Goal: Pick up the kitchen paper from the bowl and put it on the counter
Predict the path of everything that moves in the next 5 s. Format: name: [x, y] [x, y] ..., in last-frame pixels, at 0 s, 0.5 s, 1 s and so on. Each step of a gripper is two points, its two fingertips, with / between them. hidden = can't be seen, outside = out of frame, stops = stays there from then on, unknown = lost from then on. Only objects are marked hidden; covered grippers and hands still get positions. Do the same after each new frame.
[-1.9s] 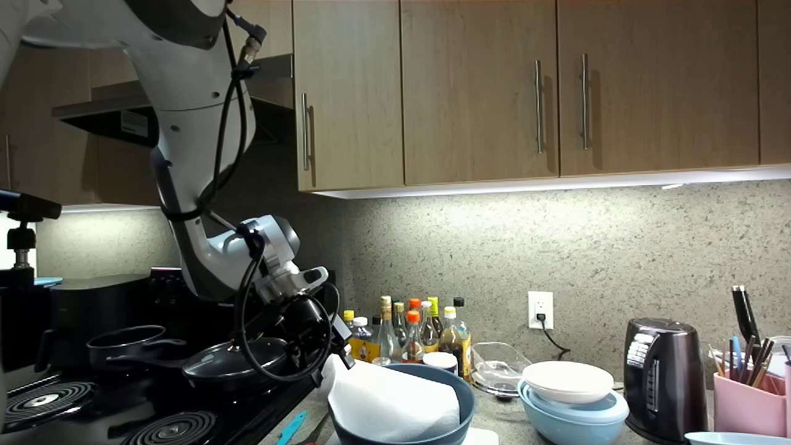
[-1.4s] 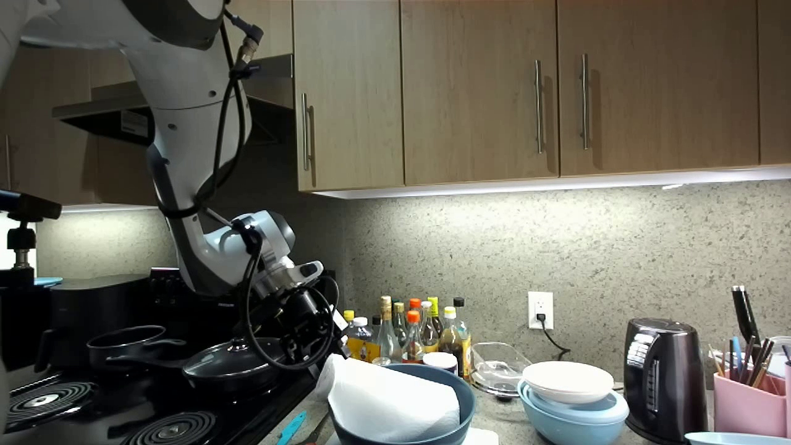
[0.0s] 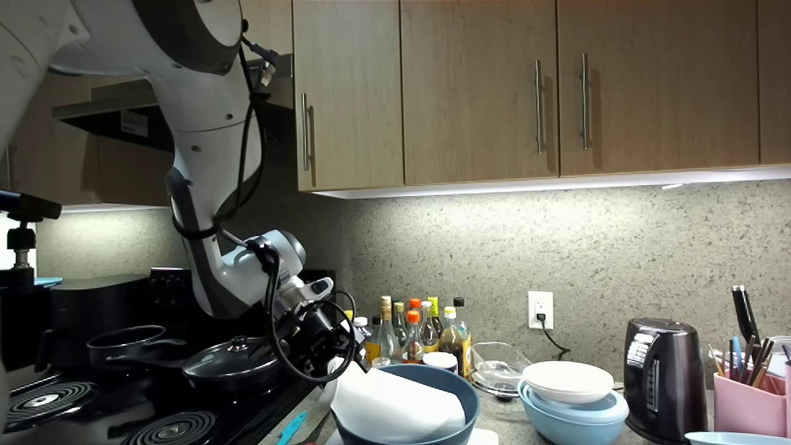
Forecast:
white kitchen paper roll: [397, 405] [400, 406] [402, 405] [400, 398] [393, 381] [375, 372] [358, 368] [350, 344] [358, 333] [378, 333] [390, 334]
gripper: [368, 370]/[339, 392] [367, 381]/[350, 395] [364, 382]/[358, 387] [366, 365]/[362, 368] [359, 344]/[355, 346] [347, 332]/[342, 334] [330, 330]/[325, 331] [319, 302]/[314, 303] [317, 286]/[313, 288] [335, 281]/[331, 284] [348, 281]/[344, 283]

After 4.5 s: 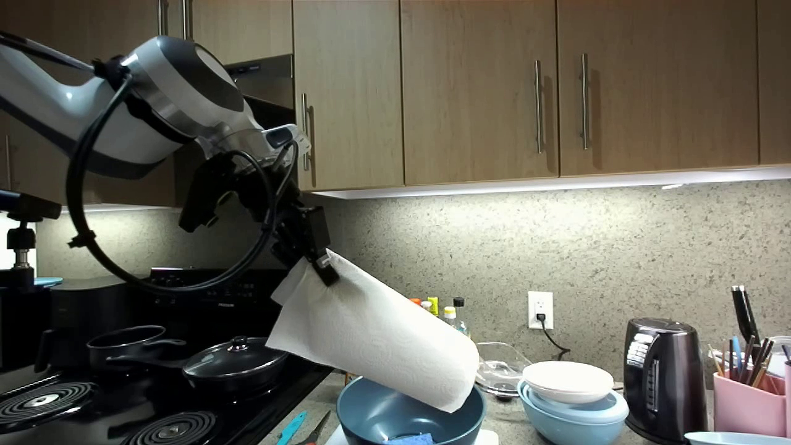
white kitchen paper roll: [377, 333] [389, 334] [395, 338] [392, 339] [384, 333] [377, 325] [376, 334] [403, 344] [423, 353] stops
gripper: [334, 282]/[330, 284] [347, 281]/[343, 283] [358, 291]/[354, 292] [360, 291]/[355, 291] [357, 286]/[353, 285] [348, 266]/[343, 265] [351, 282]/[346, 281] [378, 295]/[373, 294] [394, 292]/[389, 291] stops

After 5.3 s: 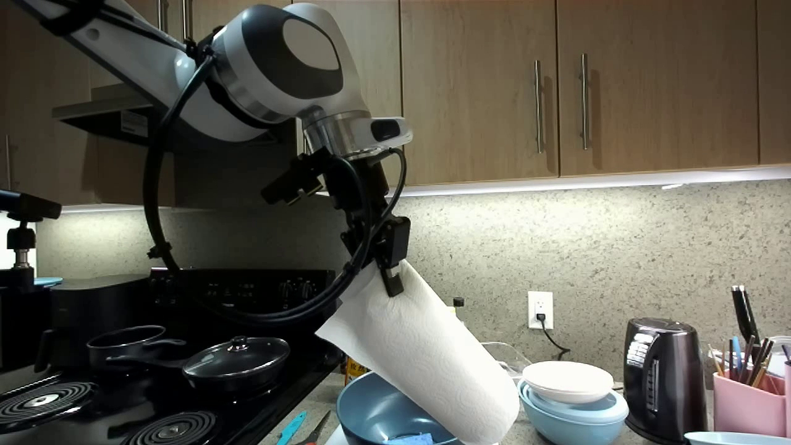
white kitchen paper roll: [426, 355] [426, 347] [421, 349] [430, 357] [427, 362] [432, 361] [433, 361] [433, 364] [434, 367] [449, 376] [470, 386]
gripper: [396, 294]/[391, 293] [407, 291]/[401, 289] [408, 299]/[403, 296] [419, 300]/[413, 297] [420, 298]/[414, 295] [427, 297]/[422, 293] [427, 297]/[422, 293] [426, 301]/[421, 297] [443, 313]/[439, 307] [462, 325]/[457, 319] [483, 338]/[477, 331]

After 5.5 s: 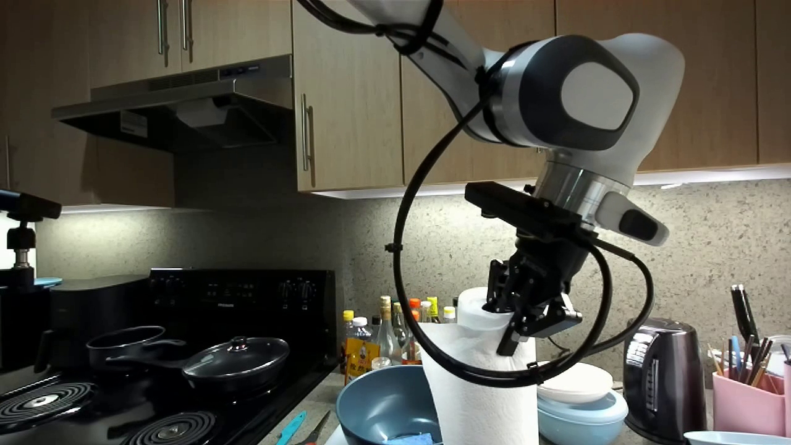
white kitchen paper roll: [489, 396] [491, 403] [515, 407] [528, 421] [526, 426] [516, 420] [522, 423] [530, 428] [532, 430] [533, 431] [534, 438]
gripper: [502, 355]/[497, 348] [505, 361]/[499, 354] [527, 364]/[521, 358] [537, 378]/[531, 372] [542, 384]/[535, 377] [532, 380]/[526, 373] [540, 384]/[534, 378] [549, 393]/[543, 386] [549, 396]/[543, 389] [551, 397]/[544, 389] [566, 405]/[537, 376]

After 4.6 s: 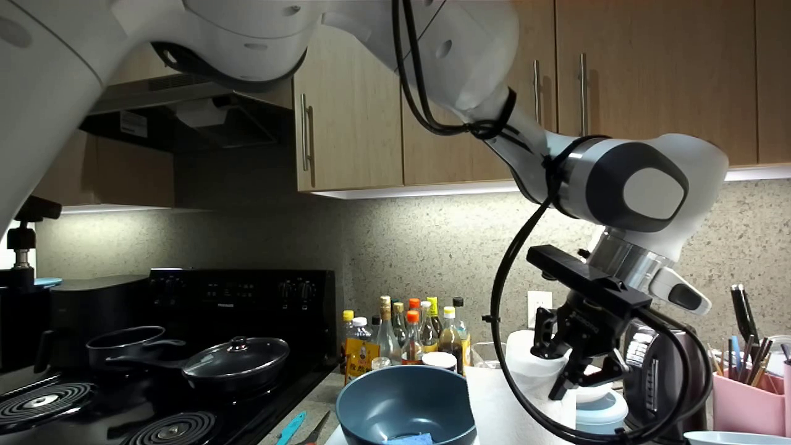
white kitchen paper roll: [533, 431] [534, 439] [533, 438] [532, 438] [534, 437] [539, 436] [534, 436] [538, 438] [540, 439] [544, 442] [547, 444]
gripper: [553, 398]/[543, 388] [569, 407]/[536, 373] [580, 410]/[532, 363] [580, 410]/[532, 363] [570, 402]/[524, 358] [568, 379]/[522, 340] [571, 372]/[524, 334] [571, 375]/[524, 337] [573, 377]/[526, 338] [579, 389]/[531, 348] [590, 409]/[541, 364]

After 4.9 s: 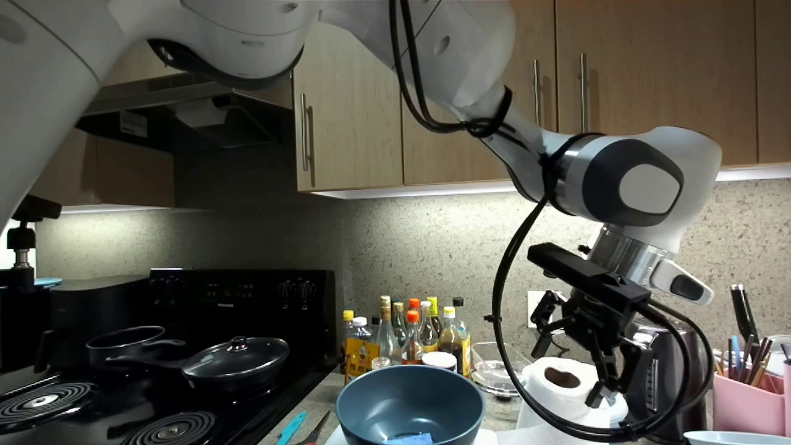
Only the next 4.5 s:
white kitchen paper roll: [548, 444] [546, 444] [545, 444] [544, 444] [543, 442] [546, 418] [540, 380] [518, 362] [498, 355] [496, 358]
gripper: [588, 406]/[538, 361] [580, 407]/[548, 376] [570, 399]/[557, 386] [566, 396]/[556, 386] [560, 389]/[551, 379] [557, 350]/[548, 342] [540, 307]/[530, 300] [518, 285]/[509, 280] [488, 280]/[479, 275] [483, 282]/[474, 279]

